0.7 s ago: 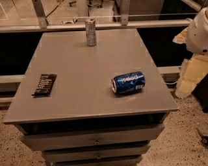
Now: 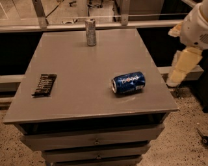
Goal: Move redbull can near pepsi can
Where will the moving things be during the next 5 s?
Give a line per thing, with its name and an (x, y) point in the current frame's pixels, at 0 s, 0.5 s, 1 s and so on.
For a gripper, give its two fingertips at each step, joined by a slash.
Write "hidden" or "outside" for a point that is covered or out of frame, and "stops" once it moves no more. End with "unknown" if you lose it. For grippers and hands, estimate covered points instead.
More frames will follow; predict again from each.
robot gripper: (171, 84)/(169, 33) (158, 72)/(160, 28) (145, 60)/(152, 22) (134, 51)/(144, 17) (117, 43)/(131, 15) (99, 36)/(116, 14) (90, 33)/(108, 14) (84, 34)/(102, 14) (80, 41)/(97, 20) (82, 39)/(98, 20) (83, 35)/(97, 21)

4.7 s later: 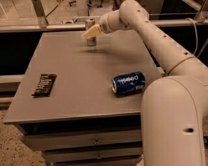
silver Red Bull can: (91, 32) (92, 32) (92, 32) (97, 33) (108, 34) (120, 36) (130, 39) (135, 44) (133, 49) (130, 55) (129, 59)
robot gripper: (83, 37)/(99, 19) (84, 34)/(96, 21) (85, 32)/(92, 23) (89, 31)/(94, 25) (101, 32)/(106, 26) (113, 34)/(118, 27) (123, 38)/(127, 30) (128, 44)/(132, 35) (126, 50)/(129, 40) (123, 56)/(127, 45) (125, 65)/(127, 43)

